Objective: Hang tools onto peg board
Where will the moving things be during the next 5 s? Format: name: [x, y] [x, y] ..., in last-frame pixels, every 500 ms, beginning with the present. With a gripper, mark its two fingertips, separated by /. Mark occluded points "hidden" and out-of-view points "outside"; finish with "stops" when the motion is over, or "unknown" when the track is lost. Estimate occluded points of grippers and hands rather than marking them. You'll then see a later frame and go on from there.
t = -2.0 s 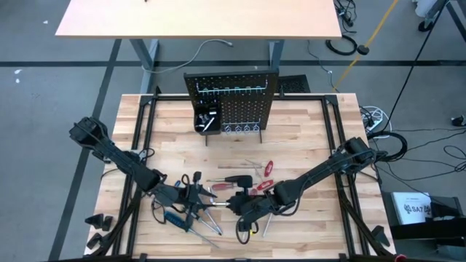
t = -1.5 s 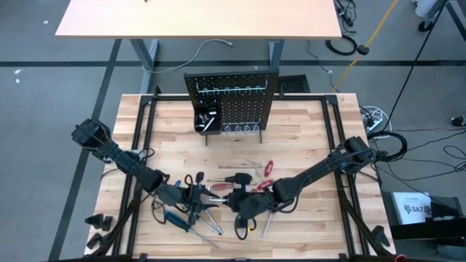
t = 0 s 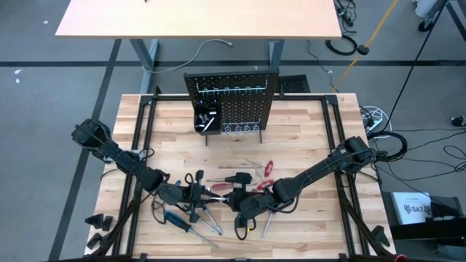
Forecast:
long silver socket: [218, 199] [214, 173] [211, 146] [210, 125] [212, 118] [213, 127] stops
robot's left gripper: [219, 199]/[219, 201] [217, 193]/[217, 196] [210, 157]/[211, 159] [209, 116]/[210, 118] [211, 115]/[212, 116] [207, 110]/[213, 116] [204, 122]/[208, 130] [203, 167]/[203, 177] [204, 184]/[203, 194] [207, 186]/[207, 196] [214, 192]/[213, 201]
robot's right gripper: [224, 199]/[224, 196] [233, 198]/[234, 186] [251, 183]/[255, 170] [255, 180]/[259, 169] [255, 180]/[259, 169] [255, 180]/[259, 169] [256, 182]/[259, 171] [256, 194]/[258, 183] [260, 206]/[260, 194] stops

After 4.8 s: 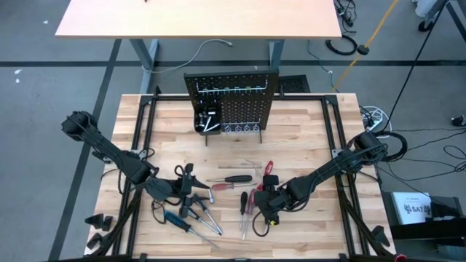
small black screwdriver: [242, 208] [242, 208] [242, 208] [242, 208] [240, 208] [227, 207] stops
robot's left gripper: [211, 189]/[210, 198] [217, 189]/[216, 199] [221, 189]/[219, 199] [221, 193]/[219, 202] [225, 205]/[222, 214] [229, 206]/[226, 214] stops
robot's right gripper: [261, 206]/[260, 196] [265, 206]/[265, 198] [266, 202]/[266, 200] [266, 204]/[266, 202] [250, 206]/[250, 206] [255, 200]/[255, 199] [272, 198]/[271, 190] [274, 199]/[272, 191] [275, 199]/[273, 194] [272, 198]/[272, 197] [259, 200]/[259, 199]

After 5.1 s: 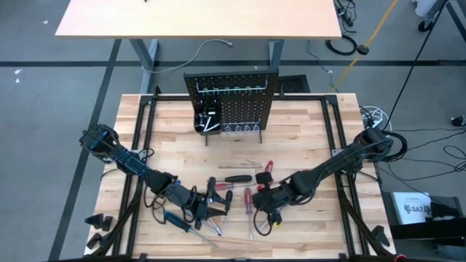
slim silver socket: hidden hidden [240, 213] [237, 214] [237, 214] [237, 214] [238, 210] [227, 180] [212, 139] [209, 119] [209, 116]
robot's left gripper: [230, 205]/[227, 214] [235, 211]/[231, 218] [242, 214]/[238, 221] [242, 213]/[238, 221] [242, 213]/[238, 220] [241, 215]/[239, 218] [240, 214]/[239, 217] [230, 185]/[230, 188] [210, 133]/[212, 136] [209, 113]/[211, 116] [207, 110]/[209, 113]
robot's right gripper: [255, 203]/[255, 202] [244, 213]/[244, 212] [242, 213]/[241, 212] [241, 213]/[240, 212] [239, 213]/[238, 212] [239, 213]/[238, 212] [243, 213]/[241, 206] [256, 202]/[254, 195] [260, 196]/[259, 188] stops

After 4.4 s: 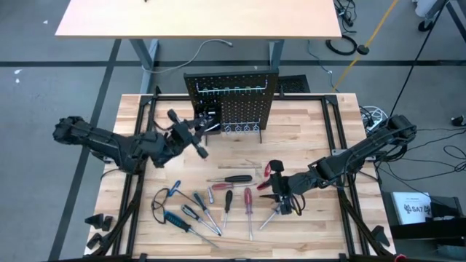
robot's left gripper: [208, 116]/[211, 119] [207, 111]/[209, 114] [208, 110]/[210, 114] [206, 109]/[210, 115] [200, 114]/[205, 123] [201, 168]/[201, 179] [192, 165]/[194, 175] stops
robot's right gripper: [260, 196]/[259, 188] [260, 196]/[259, 188] [259, 196]/[258, 188] [259, 195]/[257, 188] [258, 196]/[256, 189] [239, 204]/[238, 196] [219, 200]/[221, 194] [208, 199]/[212, 193] [210, 196]/[214, 191] [217, 197]/[220, 192] [223, 198]/[224, 195]

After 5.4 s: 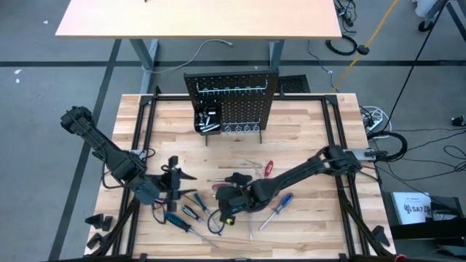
silver socket: [219, 195] [231, 196] [226, 206] [228, 199] [227, 198] [227, 196] [228, 194] [224, 180] [215, 148] [211, 132] [211, 126]
robot's left gripper: [197, 179]/[197, 189] [204, 190]/[202, 201] [207, 190]/[204, 200] [228, 192]/[226, 202] [231, 194]/[229, 204] [232, 192]/[230, 201] [231, 194]/[231, 196] [228, 194]/[228, 196] [216, 148]/[217, 150] [213, 119]/[214, 121] [210, 116]/[211, 118]
robot's right gripper: [224, 199]/[225, 196] [236, 194]/[237, 191] [231, 207]/[230, 204] [231, 202]/[231, 199] [230, 199]/[230, 196] [229, 195]/[229, 192] [229, 193]/[228, 191] [240, 191]/[241, 178] [250, 198]/[251, 185] stops

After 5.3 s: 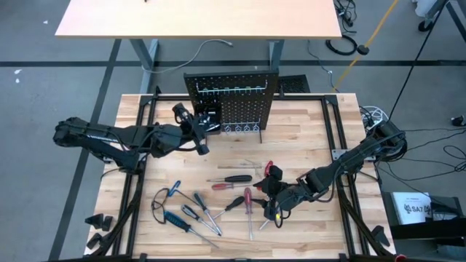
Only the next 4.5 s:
robot's left gripper: [209, 114]/[213, 120] [206, 116]/[212, 126] [204, 150]/[207, 162] [206, 171]/[207, 182] [205, 174]/[206, 184] [210, 179]/[210, 190] [215, 191]/[213, 202] [215, 192]/[214, 203] [215, 189]/[214, 199] [215, 188]/[215, 199]
robot's right gripper: [252, 199]/[254, 186] [252, 199]/[254, 186] [252, 199]/[254, 186] [249, 196]/[253, 184] [237, 202]/[239, 189] [233, 203]/[235, 190] [233, 206]/[234, 193] [236, 200]/[238, 187] [259, 181]/[264, 170] [249, 197]/[252, 186]

